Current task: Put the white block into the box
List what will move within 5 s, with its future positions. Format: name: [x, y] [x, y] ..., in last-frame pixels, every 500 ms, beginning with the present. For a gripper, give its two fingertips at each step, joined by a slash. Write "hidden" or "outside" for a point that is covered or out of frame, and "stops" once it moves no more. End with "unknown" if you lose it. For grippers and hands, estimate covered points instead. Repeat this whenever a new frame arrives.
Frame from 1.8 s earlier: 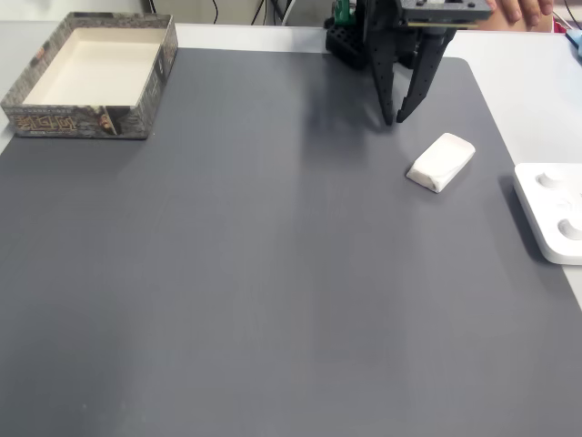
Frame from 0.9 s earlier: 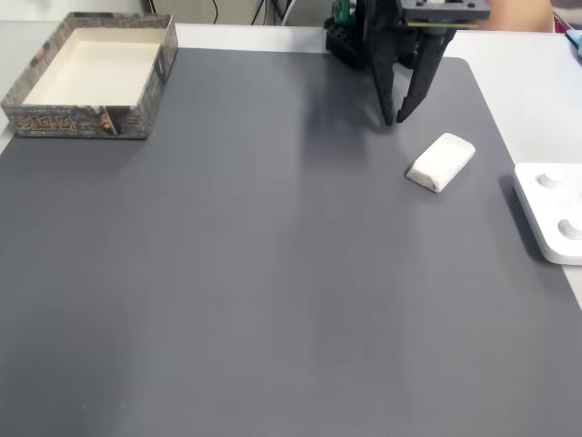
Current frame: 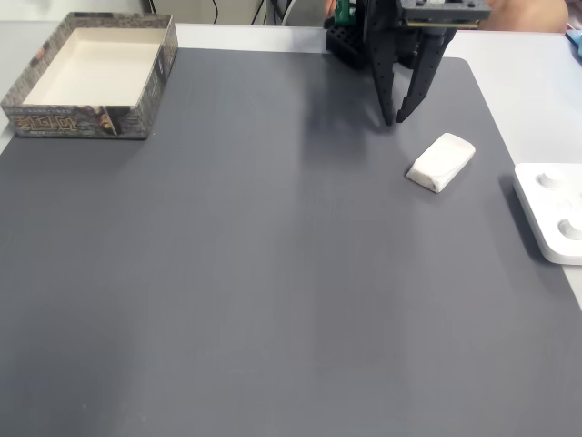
black robot gripper: [389, 125]/[399, 122] [397, 127]/[407, 124] [412, 129]/[422, 127] [426, 132]/[436, 130] [437, 134]/[449, 133] [435, 131]/[458, 137] [433, 127]/[467, 141] [431, 127]/[472, 146] [429, 131]/[475, 152] [427, 139]/[474, 162] [426, 143]/[472, 169]

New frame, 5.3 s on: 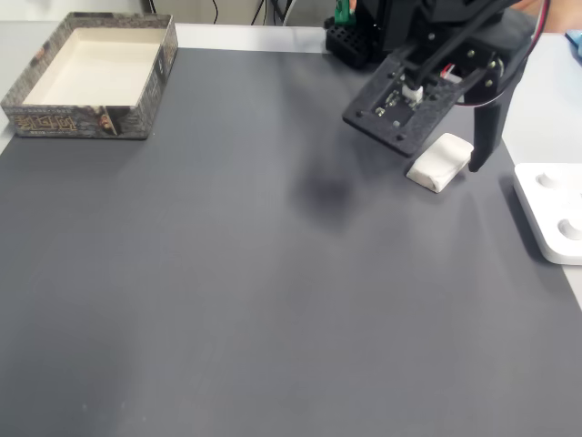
white block: [441, 162] [441, 162] [441, 162] [441, 162] [441, 163] [439, 156] [391, 129] [281, 88] [171, 47] [112, 28] [87, 24]
black robot gripper: [426, 142]/[472, 171] [425, 146]/[469, 174] [424, 150]/[466, 177] [423, 154]/[463, 179] [424, 158]/[457, 178] [422, 153]/[452, 170] [377, 127]/[404, 143] [273, 87]/[289, 102] [168, 46]/[174, 61] [106, 28]/[119, 41] [73, 25]/[104, 36]

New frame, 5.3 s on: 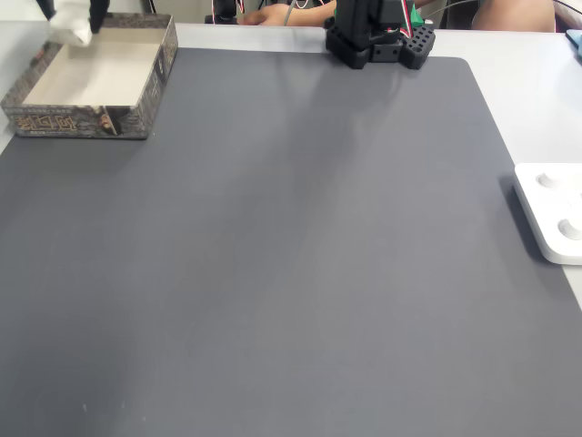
white block: [72, 22] [86, 62] [92, 84] [90, 85] [91, 86] stops
black robot gripper: [53, 24]/[95, 33] [68, 63]/[108, 68] [74, 85]/[113, 88] [81, 77]/[121, 82] [108, 56]/[147, 64] [134, 35]/[174, 46] [235, 48]/[259, 52] [414, 73]/[426, 70] [436, 106]/[447, 102] [435, 110]/[445, 106] [431, 121]/[441, 116]

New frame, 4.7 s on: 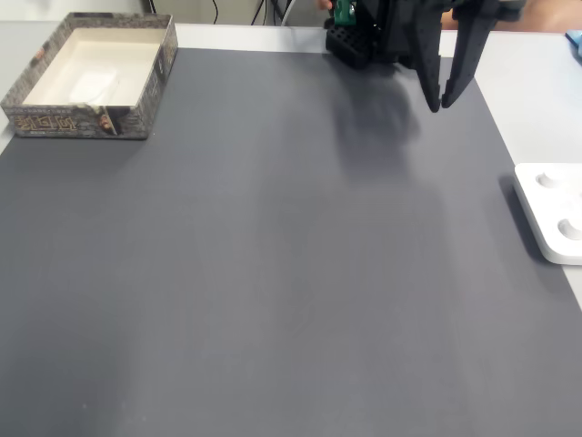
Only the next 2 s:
black robot gripper: [435, 112]/[445, 107] [428, 127]/[439, 122] [420, 127]/[431, 123] [402, 127]/[412, 123] [399, 126]/[409, 123]

